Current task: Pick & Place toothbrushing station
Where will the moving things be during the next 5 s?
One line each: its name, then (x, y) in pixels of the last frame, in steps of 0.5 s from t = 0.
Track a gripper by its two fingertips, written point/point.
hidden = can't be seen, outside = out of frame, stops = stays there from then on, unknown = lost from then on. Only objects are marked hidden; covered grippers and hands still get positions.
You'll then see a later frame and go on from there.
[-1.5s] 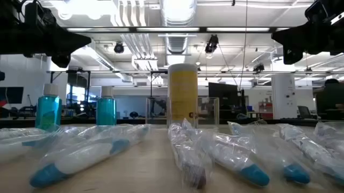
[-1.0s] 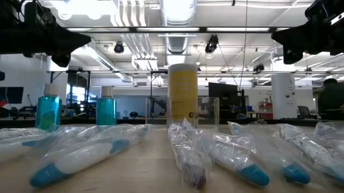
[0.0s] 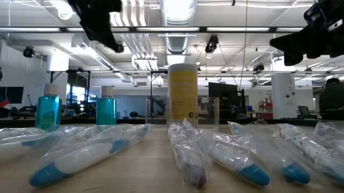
blue mouthwash bottle: (106, 109) (106, 109) (106, 109) (106, 109) (106, 109) (106, 109) (106, 109) (107, 109) (108, 106) (113, 91) (110, 60)
robot's left gripper: (117, 49)/(117, 48) (117, 64)/(114, 59) (114, 84)/(109, 81) (113, 93)/(107, 93) (113, 95)/(108, 95) (112, 95)/(108, 95) (109, 101)/(106, 102) (112, 99)/(109, 99) (112, 98)/(110, 98) (115, 91)/(113, 90) (109, 35)/(106, 31)

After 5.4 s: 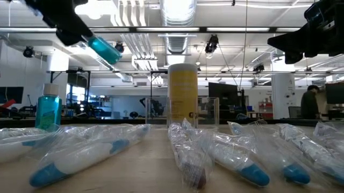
blue mouthwash bottle: (100, 47) (118, 46) (136, 46) (159, 48) (177, 67) (177, 84) (176, 97) (175, 106) (175, 109) stops
robot's left gripper: (94, 41)/(92, 36) (88, 60)/(87, 55) (109, 39)/(109, 35) (162, 40)/(163, 38) (177, 57)/(178, 56) (177, 75)/(177, 74) (179, 88)/(180, 89) (176, 97)/(176, 97) (176, 101)/(177, 102) (174, 97)/(175, 98) (176, 38)/(178, 33)

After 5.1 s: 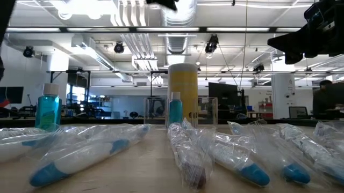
robot's left gripper: (175, 7)/outside outside (91, 0)/(91, 0) (80, 20)/(80, 20) (81, 36)/(81, 36) (81, 39)/(81, 39) (79, 37)/(78, 36) (90, 8)/(90, 7) (89, 35)/(88, 32) (67, 52)/(57, 44) (50, 75)/(44, 71)

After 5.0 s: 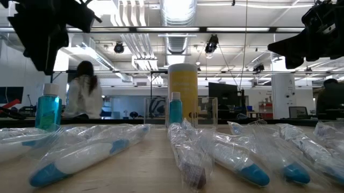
blue mouthwash bottle: (49, 109) (49, 109) (49, 109) (49, 109) (49, 109) (49, 109) (57, 97) (67, 75) (79, 44) (79, 49) (86, 30)
robot's left gripper: (49, 76)/(43, 72) (54, 84)/(46, 82) (58, 94)/(52, 92) (59, 95)/(53, 93) (58, 96)/(53, 94) (57, 96)/(52, 94) (57, 95)/(53, 94) (74, 52)/(69, 48) (72, 37)/(68, 32) (73, 46)/(69, 41) (79, 34)/(76, 28)
robot's right gripper: (268, 47)/(268, 47) (268, 47)/(268, 47) (268, 47)/(268, 47) (268, 46)/(268, 46) (268, 46)/(268, 46) (268, 46)/(268, 47) (268, 46)/(268, 46) (268, 44)/(268, 44) (268, 41)/(268, 41) stops

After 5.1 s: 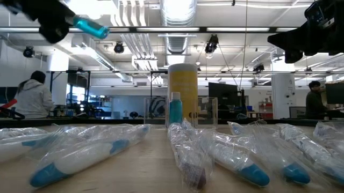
blue mouthwash bottle: (88, 26) (140, 40) (179, 57) (179, 75) (177, 84) (174, 98) (173, 107) (173, 110) stops
robot's left gripper: (83, 29)/(80, 22) (139, 26)/(138, 22) (179, 45)/(178, 44) (178, 62)/(178, 62) (177, 73)/(177, 73) (177, 87)/(176, 87) (175, 97)/(175, 98) (176, 95)/(175, 96) (171, 75)/(170, 74) (145, 74)/(145, 74) (123, 103)/(123, 103)
robot's right gripper: (268, 39)/(268, 39) (268, 39)/(268, 39) (268, 39)/(268, 40) (268, 39)/(268, 39) (268, 39)/(268, 39) (268, 39)/(268, 39) (268, 39)/(268, 39) (268, 39)/(268, 39) (268, 40)/(268, 40) (265, 55)/(265, 55) (257, 60)/(257, 60)

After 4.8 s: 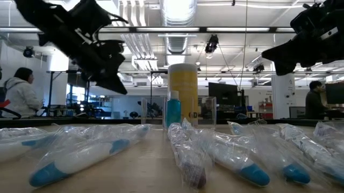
robot's left gripper: (127, 93)/(127, 93) (126, 110)/(126, 110) (126, 119)/(126, 119) (127, 119)/(127, 119) (139, 114)/(139, 114) (143, 117)/(143, 117) (143, 119)/(143, 119) (133, 100)/(133, 100) (115, 44)/(114, 44) (94, 51)/(94, 51) (94, 52)/(94, 51)
robot's right gripper: (262, 54)/(261, 54) (244, 72)/(244, 72) (219, 90)/(219, 90) (211, 104)/(211, 104) (213, 103)/(213, 103) (213, 104)/(213, 104) (213, 104)/(214, 104) (214, 80)/(214, 80) (247, 3)/(247, 3) (277, 15)/(277, 16) outside

